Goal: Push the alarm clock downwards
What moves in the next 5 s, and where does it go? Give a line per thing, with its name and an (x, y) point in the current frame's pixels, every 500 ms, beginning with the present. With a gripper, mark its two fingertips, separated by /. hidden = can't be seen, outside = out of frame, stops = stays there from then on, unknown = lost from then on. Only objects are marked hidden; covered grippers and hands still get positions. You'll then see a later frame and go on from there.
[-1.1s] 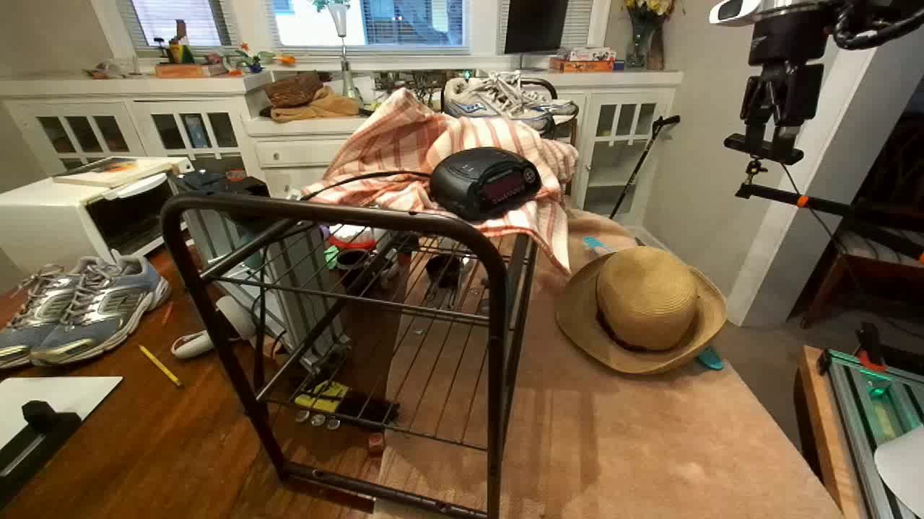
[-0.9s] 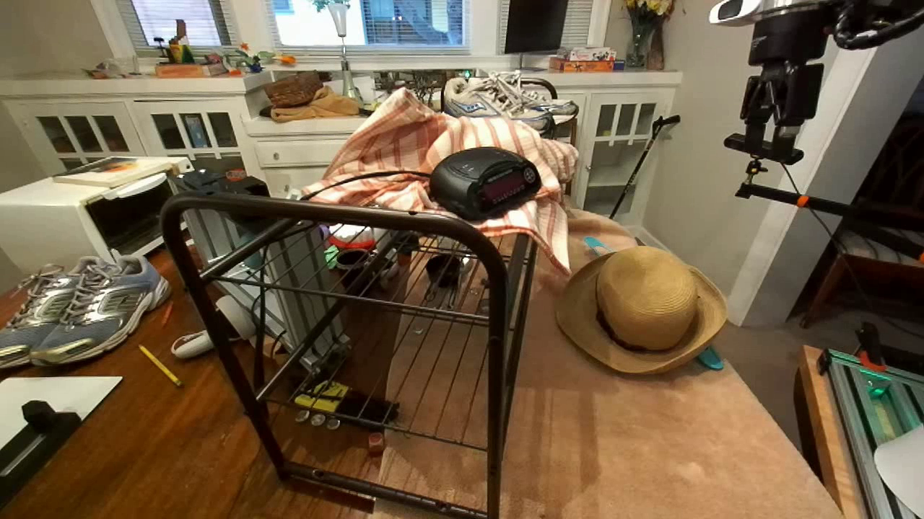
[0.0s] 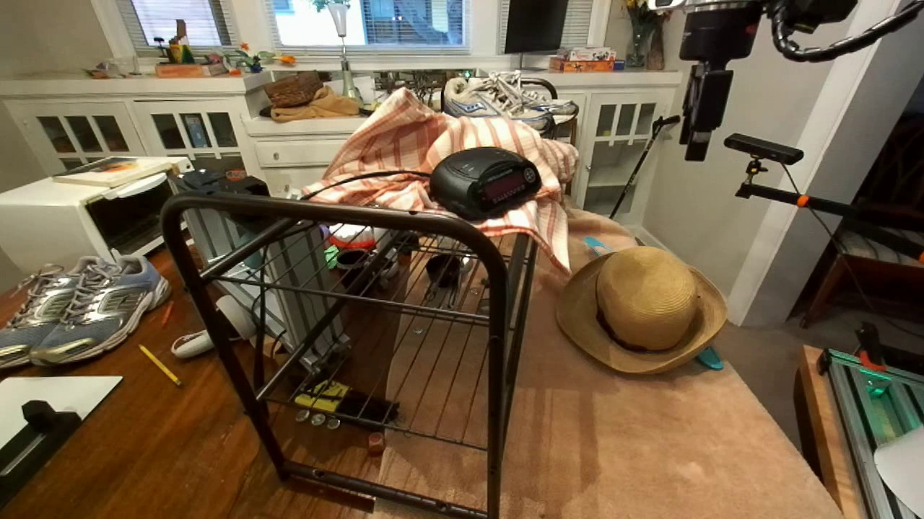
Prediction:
gripper: (687, 145)/(694, 161) (625, 126)/(622, 140) (601, 111)/(598, 125) (588, 119)/(582, 135) (545, 138)/(536, 148) (514, 146)/(514, 147) (498, 153)/(498, 153) (490, 159)/(490, 159) (492, 162)/(492, 162) (487, 151)/(487, 151) (494, 101)/(486, 111)

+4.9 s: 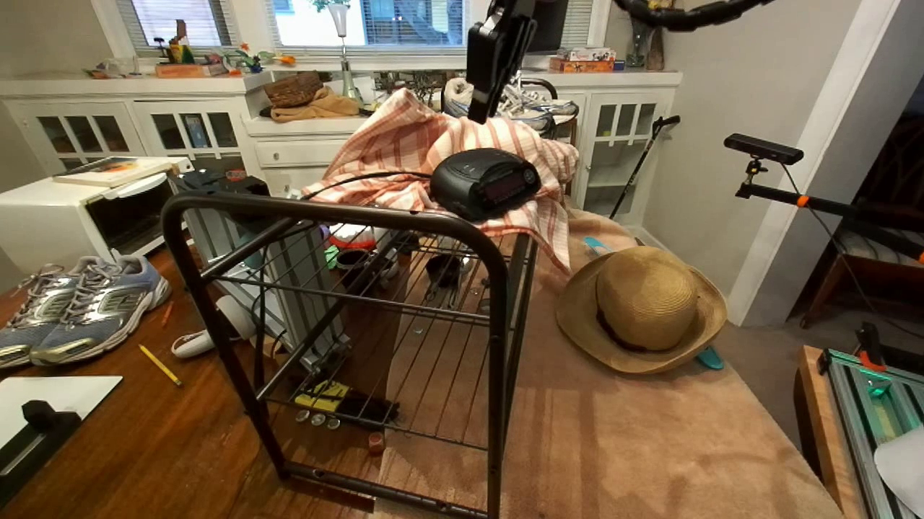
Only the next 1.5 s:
gripper: (486, 113)/(478, 120) (535, 65)/(547, 75) (614, 88)/(670, 85) (658, 125)/(719, 119)

